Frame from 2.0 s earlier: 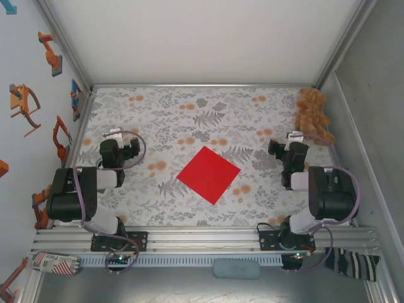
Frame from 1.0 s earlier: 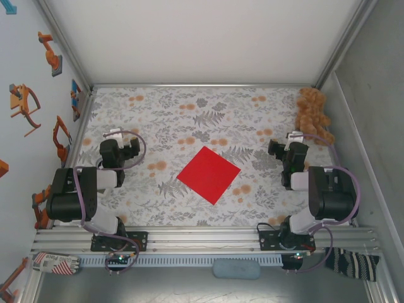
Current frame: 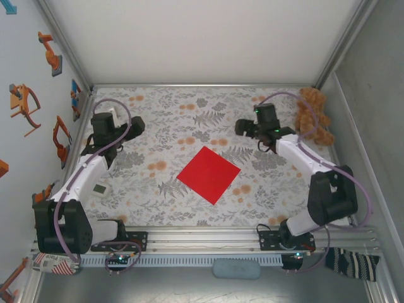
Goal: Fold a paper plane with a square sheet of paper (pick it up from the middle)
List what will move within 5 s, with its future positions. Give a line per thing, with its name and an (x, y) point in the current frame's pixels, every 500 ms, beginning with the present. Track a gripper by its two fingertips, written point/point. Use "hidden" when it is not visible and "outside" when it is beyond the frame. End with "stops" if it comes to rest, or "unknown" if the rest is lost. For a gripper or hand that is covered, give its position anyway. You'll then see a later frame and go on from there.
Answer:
red square paper sheet: (208, 175) (208, 175) (210, 169) (217, 150) (216, 151) (211, 156) (207, 160) (207, 159) (204, 156) (199, 155) (196, 149)
robot's left gripper: (121, 129)/(140, 122) (131, 130)/(148, 122) (132, 131)/(149, 123) (143, 135)/(158, 125) (173, 137)/(188, 128) (184, 144)/(196, 135) (189, 151)/(201, 142) (189, 157)/(203, 149) (190, 156)/(204, 146) (188, 156)/(202, 147) (187, 158)/(196, 153)
robot's right gripper: (240, 126)/(260, 129) (203, 156)/(220, 147) (205, 151)/(222, 142) (225, 135)/(243, 138) (221, 133)/(234, 137) (219, 137)/(230, 142) (217, 145)/(225, 149) (218, 150)/(226, 153) (214, 149)/(220, 152) (203, 148)/(208, 151) (201, 148)/(206, 150)

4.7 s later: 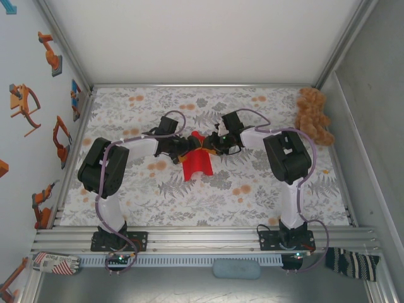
red square paper sheet: (197, 155) (195, 145) (193, 135) (196, 129) (197, 130) (198, 132) (203, 135) (203, 132) (201, 140) (200, 143) (200, 144)
robot's left gripper: (187, 157)/(200, 149) (187, 158)/(193, 155) (189, 135)/(191, 133) (194, 127)/(196, 125) (194, 128)/(196, 126) (192, 131)/(194, 129) (181, 137)/(190, 128) (174, 139)/(183, 128) (175, 145)/(186, 134) (185, 148)/(196, 142) (189, 148)/(198, 143)
robot's right gripper: (202, 148)/(206, 151) (203, 148)/(207, 151) (211, 128)/(218, 134) (205, 122)/(211, 129) (202, 123)/(205, 128) (205, 125)/(205, 126) (209, 127)/(209, 127) (205, 121)/(205, 121) (200, 133)/(200, 133) (203, 137)/(203, 137) (203, 137)/(204, 137)

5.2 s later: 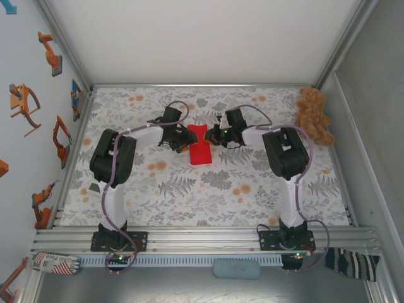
robot's left gripper: (189, 148)/(197, 144) (188, 149)/(195, 146) (188, 150)/(196, 146) (188, 150)/(196, 147) (188, 151)/(197, 147) (188, 151)/(197, 147) (188, 151)/(197, 147) (188, 151)/(197, 147) (188, 151)/(197, 147) (183, 147)/(194, 142) (200, 143)/(203, 141)
robot's right gripper: (203, 139)/(203, 139) (213, 133)/(217, 136) (216, 136)/(220, 139) (216, 136)/(220, 139) (216, 136)/(219, 139) (215, 137)/(219, 140) (210, 140)/(213, 142) (205, 142)/(205, 142) (206, 146)/(206, 146) (207, 149)/(207, 149) (209, 153)/(209, 153)

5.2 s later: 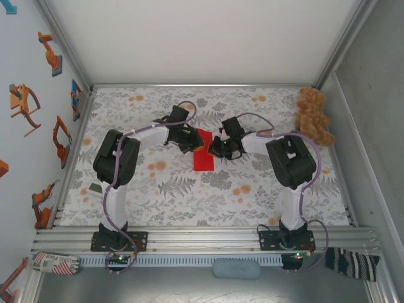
robot's left gripper: (203, 148)/(204, 147) (205, 153)/(205, 153) (202, 155)/(202, 155) (189, 157)/(189, 157) (205, 146)/(205, 145) (206, 153)/(206, 152) (199, 154)/(200, 154) (180, 153)/(181, 152) (199, 147)/(199, 147) (184, 142)/(185, 142) (195, 140)/(195, 139)

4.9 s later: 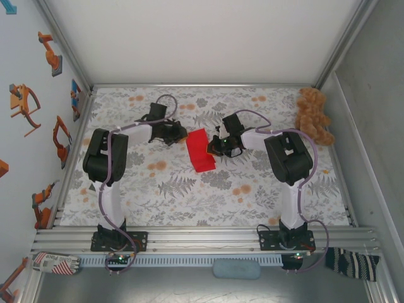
robot's left gripper: (188, 137)/(189, 137) (193, 142)/(194, 142) (180, 129)/(181, 128) (190, 136)/(191, 135) (198, 149)/(199, 148) (195, 153)/(195, 153) (197, 148)/(197, 148) (197, 160)/(198, 160) (187, 169)/(188, 169) (196, 153)/(196, 153) (195, 163)/(196, 163)

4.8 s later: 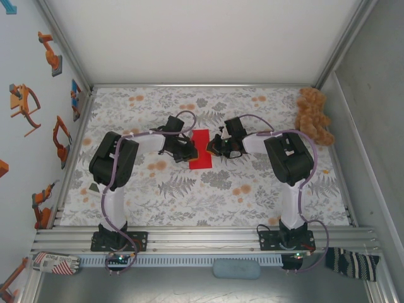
robot's left gripper: (198, 158)/(198, 158) (189, 171)/(189, 171) (192, 155)/(193, 155) (197, 145)/(201, 143) (196, 150)/(200, 148) (196, 151)/(200, 149) (196, 152)/(200, 149) (196, 153)/(200, 150) (196, 153)/(200, 150) (197, 153)/(201, 150) (200, 150)/(205, 147)
robot's right gripper: (207, 151)/(207, 151) (207, 151)/(207, 151) (210, 146)/(210, 146) (218, 139)/(224, 144) (221, 144)/(227, 149) (218, 151)/(223, 156) (215, 162)/(219, 166) (212, 159)/(216, 162) (211, 160)/(214, 163) (212, 161)/(213, 162) (216, 164)/(216, 164)

